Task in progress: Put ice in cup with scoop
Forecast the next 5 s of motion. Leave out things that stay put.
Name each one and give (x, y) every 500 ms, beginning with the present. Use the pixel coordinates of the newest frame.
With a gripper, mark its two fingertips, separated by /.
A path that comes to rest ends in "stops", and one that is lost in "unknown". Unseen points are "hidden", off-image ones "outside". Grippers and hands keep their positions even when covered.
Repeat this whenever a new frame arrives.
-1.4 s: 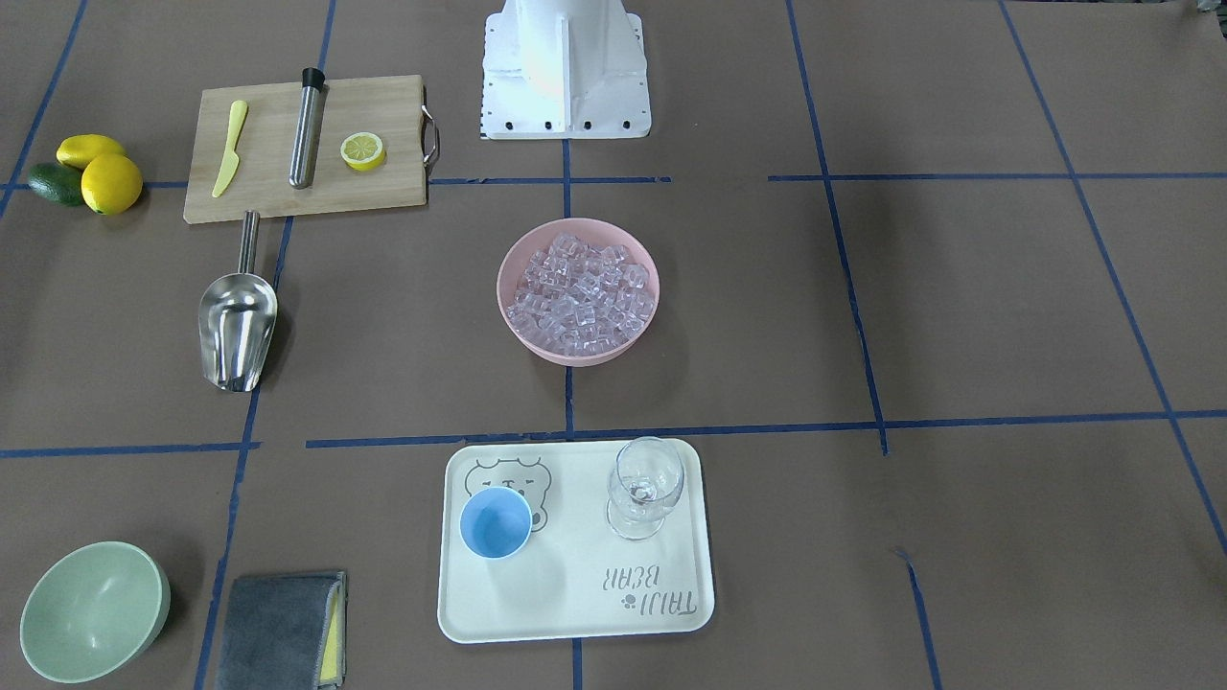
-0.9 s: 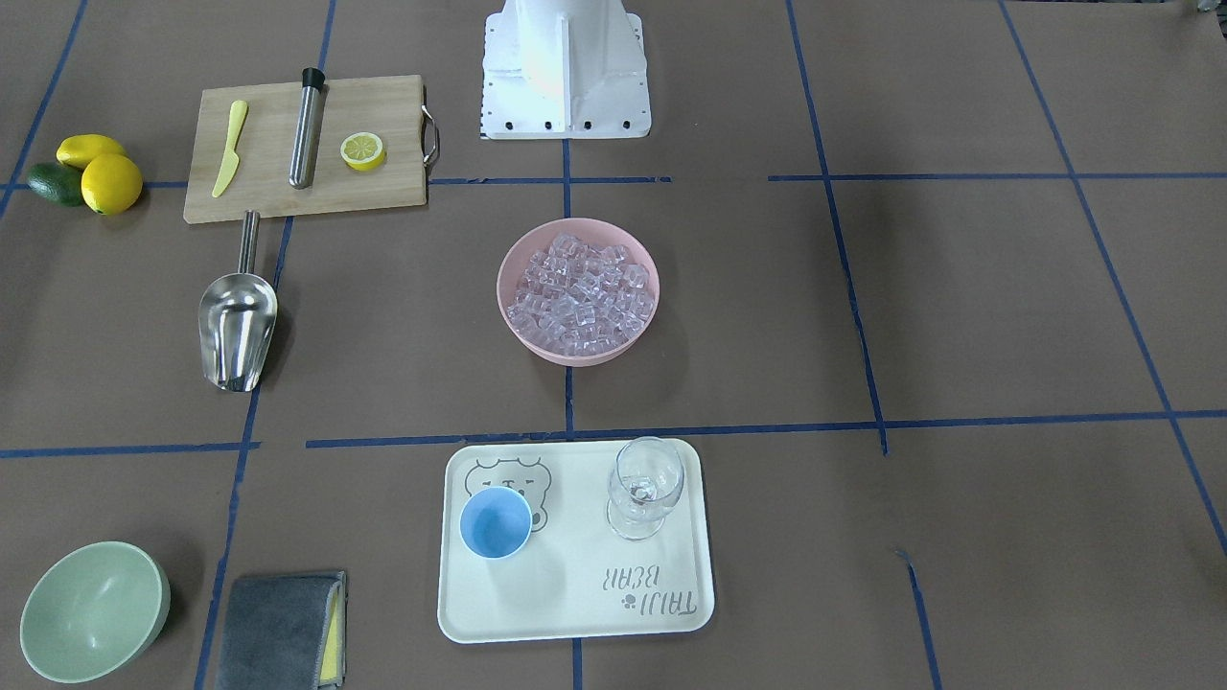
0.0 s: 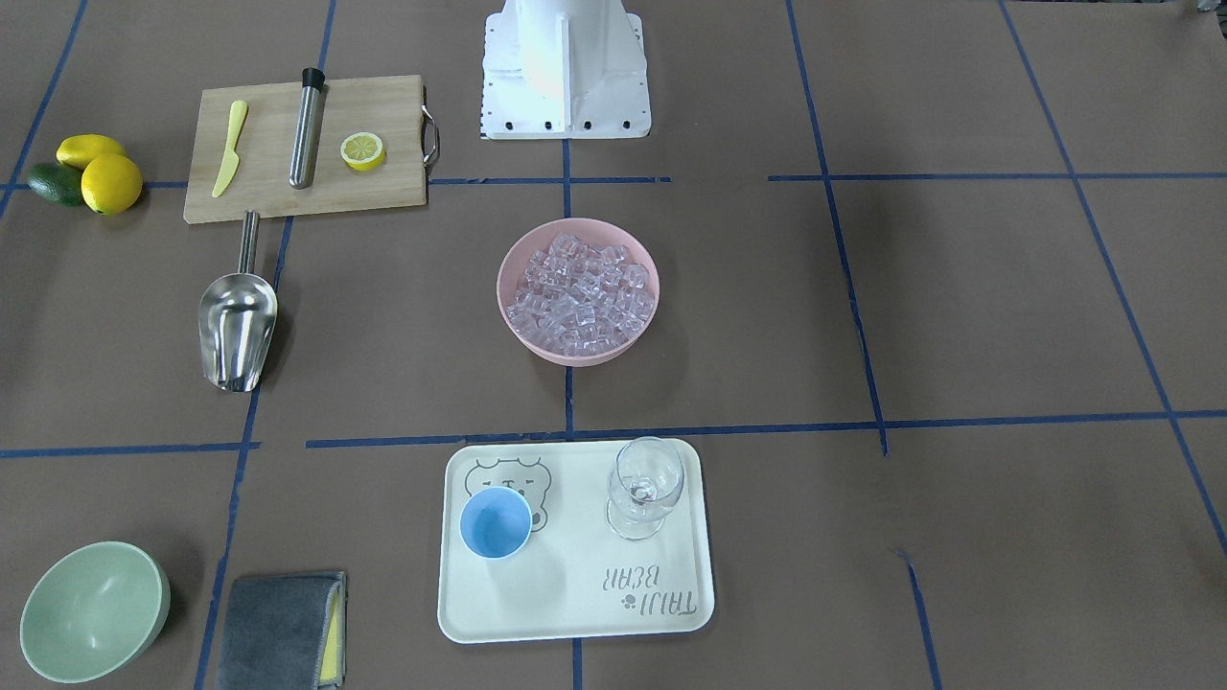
robot's left gripper: outside outside outside (1179, 325)/(1109, 267) (969, 327)/(931, 260) (776, 326)/(755, 264) (688, 318)/(678, 263) (664, 334)/(652, 281) (656, 339)/(644, 285) stops
robot's right gripper: outside outside outside outside outside outside outside outside outside outside (73, 237)/outside

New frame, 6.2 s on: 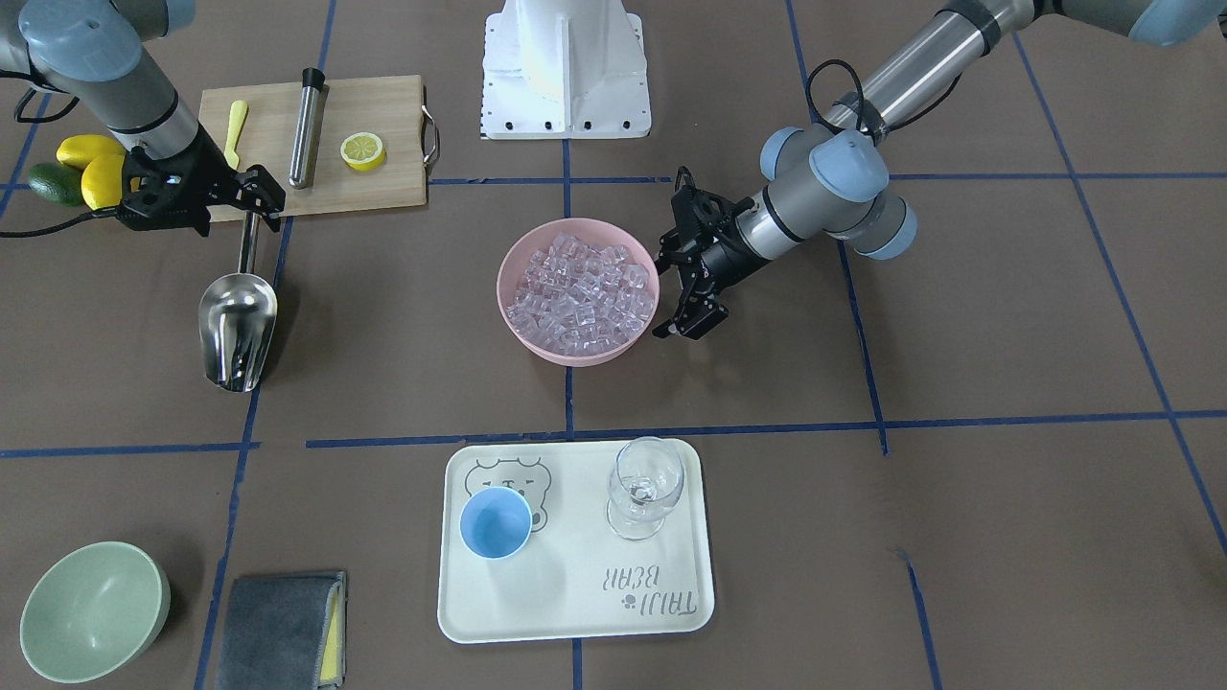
metal scoop: (238, 314) (236, 315) (226, 317) (226, 314) (269, 297) (336, 273) (397, 249) (442, 227) (481, 214) (503, 225) (525, 238)
robot's right gripper: (276, 228)/(210, 232) (282, 236)/(227, 239) (257, 243)/(242, 243) (248, 238)/(232, 239) (249, 225)/(233, 231) (284, 212)/(269, 221) (332, 178)/(318, 187) (360, 152)/(349, 162) (396, 147)/(387, 158) (417, 157)/(409, 168) (450, 174)/(442, 185)

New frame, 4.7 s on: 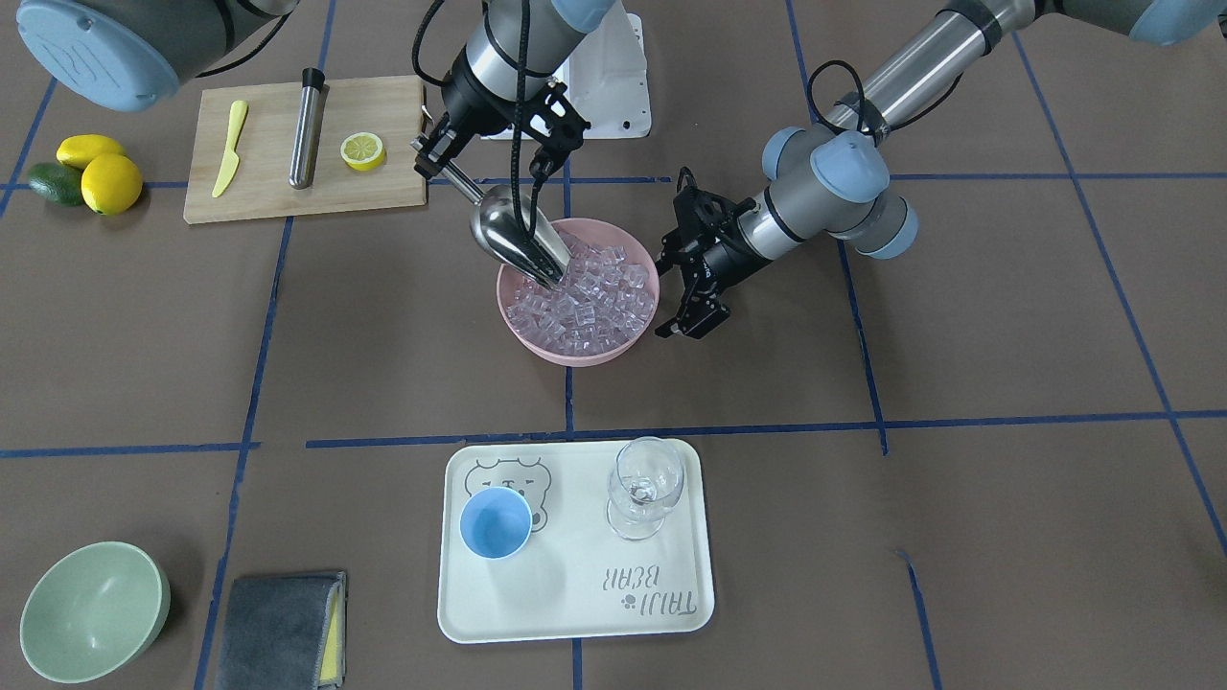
metal scoop: (514, 230) (535, 246) (556, 262) (568, 272) (573, 275) (573, 274) (571, 261) (547, 273) (492, 327) (436, 381) (422, 411)
portion of clear ice cubes: (594, 301) (598, 303) (602, 305) (613, 310) (617, 311) (616, 307) (612, 296) (584, 306) (520, 354) (455, 401) (441, 433)
robot's right gripper: (431, 162)/(422, 173) (466, 191)/(457, 201) (486, 207)/(477, 217) (495, 227)/(486, 236) (499, 236)/(490, 245) (496, 228)/(486, 238) (496, 222)/(486, 231) (494, 205)/(482, 214) (441, 235)/(425, 243) (365, 291)/(348, 300) (339, 343)/(322, 354)

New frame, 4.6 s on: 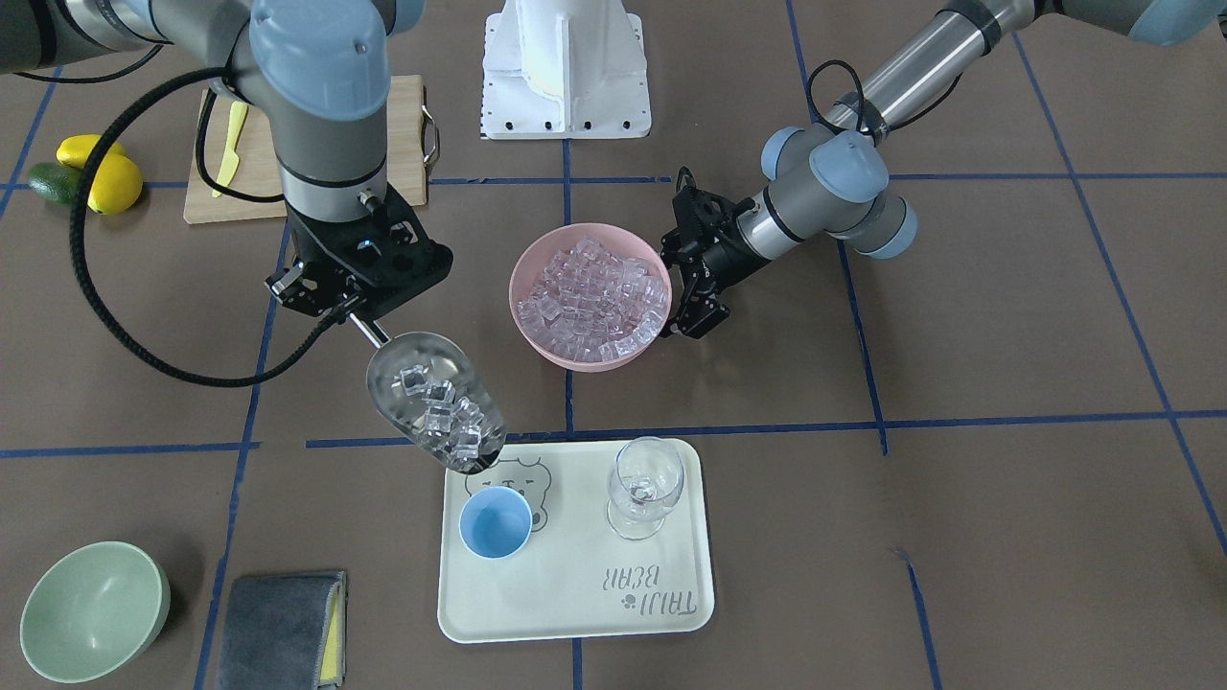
metal scoop: (426, 391) (421, 416) (417, 441) (421, 449) (427, 450) (426, 451) (367, 458) (307, 465) (243, 459) (163, 414) (83, 369)
portion of clear ice cubes: (443, 410) (440, 439) (438, 467) (454, 488) (478, 506) (498, 521) stops
robot's left gripper: (655, 337)/(644, 284) (654, 336)/(643, 283) (654, 336)/(643, 283) (653, 336)/(642, 282) (653, 335)/(642, 282) (653, 335)/(642, 282) (653, 335)/(642, 282) (658, 337)/(647, 284) (687, 346)/(674, 292) (761, 377)/(740, 318) (864, 422)/(825, 362)
robot's right gripper: (357, 305)/(340, 315) (338, 346)/(321, 357) (340, 347)/(323, 358) (351, 340)/(333, 352) (352, 339)/(335, 351) (352, 340)/(335, 351) (352, 339)/(334, 351) (319, 341)/(299, 352) (182, 329)/(157, 339) (83, 256)/(59, 263) (58, 223)/(36, 228)

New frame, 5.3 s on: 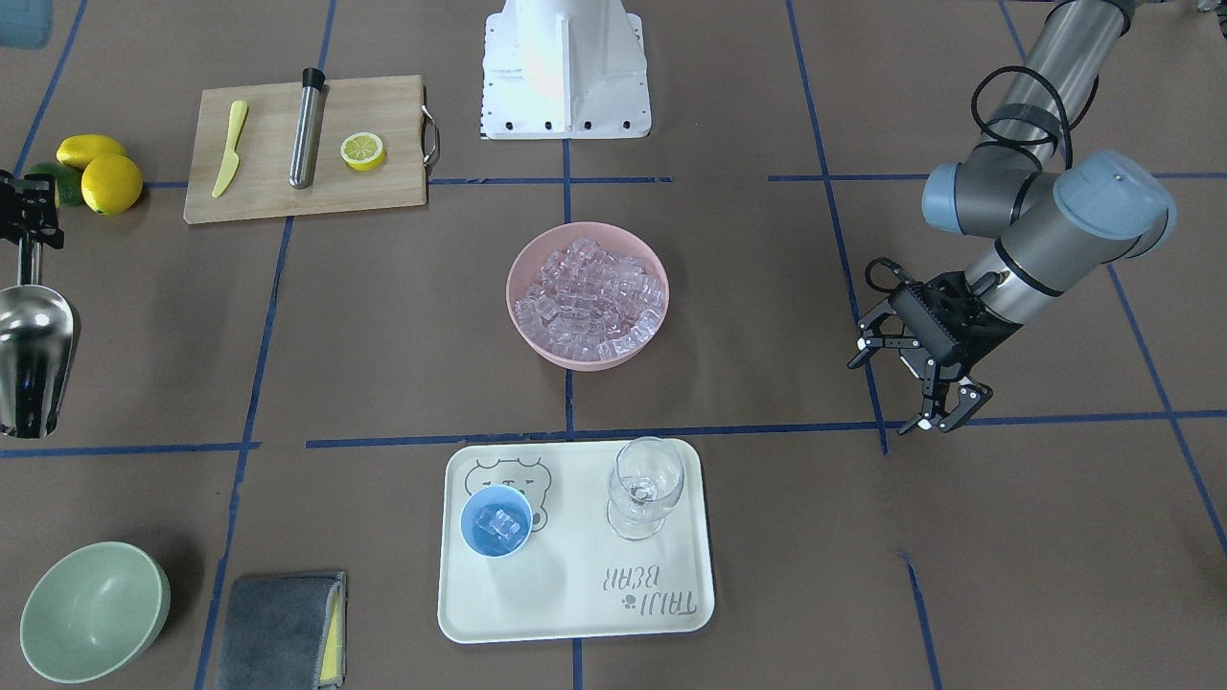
metal scoop: (33, 341) (110, 337) (178, 336) (214, 337) stops
robot's left gripper: (901, 432)/(855, 373) (919, 433)/(869, 374) (921, 433)/(871, 373) (920, 433)/(870, 373) (924, 433)/(873, 373) (1000, 435)/(936, 376) outside/(1138, 365) outside outside outside outside
robot's right gripper: (59, 241)/(39, 244) (131, 253)/(115, 254) (221, 252)/(206, 253) (249, 259)/(234, 260) (258, 265)/(209, 269) (168, 290)/(94, 299) (2, 286)/outside outside outside outside outside

